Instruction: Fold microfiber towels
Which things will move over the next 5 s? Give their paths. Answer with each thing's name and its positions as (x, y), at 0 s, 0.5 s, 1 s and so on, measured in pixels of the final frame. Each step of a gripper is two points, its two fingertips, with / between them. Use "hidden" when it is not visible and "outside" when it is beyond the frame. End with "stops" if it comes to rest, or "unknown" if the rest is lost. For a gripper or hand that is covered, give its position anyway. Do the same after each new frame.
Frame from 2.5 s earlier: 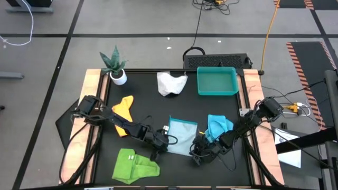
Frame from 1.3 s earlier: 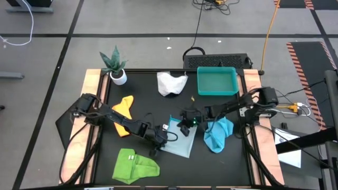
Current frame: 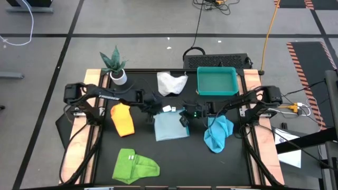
pale blue towel with teal trim: (171, 125) (171, 121) (172, 117) (172, 114) stops
white towel: (171, 84) (171, 84) (171, 84) (171, 84) (171, 84) (171, 84) (171, 84) (171, 84) (173, 107) (175, 146) (174, 152)
left gripper: (155, 117)/(155, 115) (156, 112)/(156, 111) (157, 108)/(157, 107) (158, 104)/(158, 103) (158, 104)/(159, 97) (164, 100)/(165, 91) (171, 92)/(171, 86) (169, 84)/(169, 81) (168, 104)/(169, 102) (169, 142)/(170, 140) (165, 151)/(166, 149)
right gripper: (185, 115)/(185, 113) (186, 112)/(186, 110) (186, 109)/(186, 107) (187, 106)/(187, 104) (190, 110)/(189, 105) (200, 126)/(198, 121) (203, 130)/(201, 127) (208, 128)/(207, 126) (209, 132)/(208, 130) (207, 140)/(206, 139) (205, 149)/(203, 146)

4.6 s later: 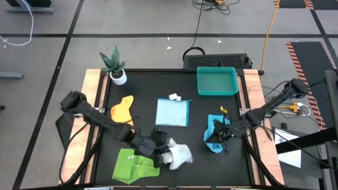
white towel: (176, 154) (173, 152) (172, 154) (171, 154) (171, 154) (170, 154) (169, 153) (169, 151) (169, 151) stops
left gripper: (169, 149)/(170, 147) (164, 151)/(165, 149) (162, 153)/(164, 151) (163, 154)/(165, 150) (163, 154)/(166, 149) (165, 154)/(169, 147) (174, 151)/(178, 145) (183, 147)/(187, 142) (184, 146)/(187, 141) (181, 144)/(182, 142) (176, 138)/(177, 137)
right gripper: (206, 142)/(205, 140) (204, 151)/(203, 148) (196, 151)/(194, 146) (195, 151)/(193, 147) (193, 151)/(192, 148) (192, 151)/(191, 148) (190, 149)/(189, 147) (189, 147)/(187, 145) (186, 145)/(185, 143) (185, 145)/(184, 143) (189, 148)/(188, 147)

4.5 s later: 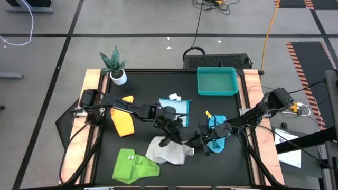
white towel: (168, 150) (168, 149) (167, 147) (166, 147) (173, 141) (177, 124) (176, 123) (176, 152) (180, 150) (175, 129) (174, 149)
left gripper: (181, 144)/(182, 142) (176, 138)/(177, 137) (170, 133)/(171, 131) (168, 131)/(169, 130) (162, 124)/(163, 122) (158, 107)/(158, 106) (150, 115)/(151, 113) (142, 149)/(142, 147) (142, 139)/(142, 137) (145, 148)/(146, 146) (148, 170)/(149, 168)
right gripper: (185, 145)/(184, 143) (189, 148)/(188, 147) (192, 152)/(191, 150) (192, 153)/(191, 151) (198, 149)/(197, 147) (206, 124)/(205, 122) (207, 127)/(206, 125) (209, 158)/(208, 156) (212, 144)/(211, 142) (207, 143)/(206, 141) (206, 168)/(205, 166)

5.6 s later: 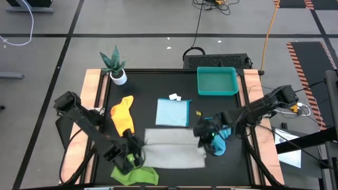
pale blue towel with teal trim: (172, 112) (172, 112) (172, 112) (172, 112) (172, 112) (172, 112) (172, 112) (172, 112) (171, 110) (169, 108) (167, 106)
left gripper: (144, 147)/(145, 146) (145, 137)/(146, 135) (145, 138)/(148, 132) (145, 143)/(147, 138) (147, 143)/(148, 140) (148, 143)/(151, 137) (159, 124)/(162, 117) (172, 106)/(173, 102) (173, 109)/(174, 107) (167, 120)/(168, 116) (162, 130)/(163, 126)
right gripper: (200, 147)/(199, 145) (200, 137)/(199, 134) (201, 133)/(200, 127) (201, 136)/(200, 132) (200, 130)/(199, 128) (201, 135)/(200, 133) (198, 138)/(197, 136) (196, 138)/(195, 136) (196, 141)/(195, 139) (196, 144)/(195, 142) (195, 147)/(194, 145)

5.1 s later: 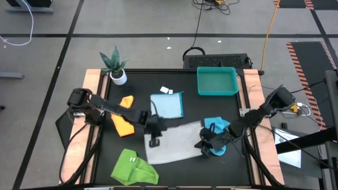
white towel: (175, 143) (174, 143) (182, 138) (184, 137) (184, 137) (184, 137) (184, 137) (184, 139) (184, 147) (184, 149) (184, 150)
bright blue towel: (217, 135) (217, 131) (222, 122) (225, 119) stops
left gripper: (161, 132)/(162, 128) (151, 144)/(152, 142) (158, 149)/(159, 147) (160, 145)/(162, 142) (160, 133)/(162, 129) (161, 110)/(162, 106) (159, 117)/(161, 114) (157, 145)/(159, 143) (159, 152)/(160, 150) (164, 134)/(165, 130) (166, 113)/(168, 109)
right gripper: (195, 147)/(194, 145) (196, 142)/(195, 140) (202, 132)/(201, 130) (197, 140)/(196, 138) (190, 150)/(189, 148) (187, 151)/(186, 149) (179, 156)/(178, 154) (179, 163)/(178, 161) (187, 168)/(186, 166) (193, 152)/(192, 150) (199, 142)/(198, 140)

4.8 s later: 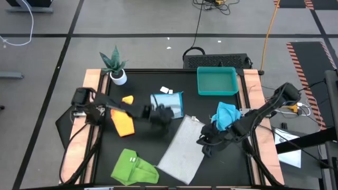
pale blue towel with teal trim: (167, 106) (167, 106) (167, 105) (164, 100) (160, 96) (158, 94) stops
white towel: (184, 150) (184, 150) (184, 150) (184, 150) (184, 150) (184, 150) (185, 146) (186, 135) stops
left gripper: (167, 123)/(168, 119) (166, 98)/(167, 94) (166, 97)/(167, 95) (165, 115)/(167, 112) (165, 133)/(167, 130) (166, 155)/(169, 150) (166, 156)/(168, 154) (169, 147)/(171, 144) (166, 156)/(170, 150) (166, 160)/(170, 154) (167, 160)/(169, 157)
right gripper: (198, 143)/(196, 141) (200, 140)/(199, 139) (200, 137)/(199, 136) (201, 138)/(200, 136) (203, 138)/(202, 136) (203, 135)/(202, 131) (199, 126)/(198, 124) (197, 121)/(196, 118) (201, 151)/(200, 147) (200, 161)/(199, 157) (200, 162)/(198, 160)

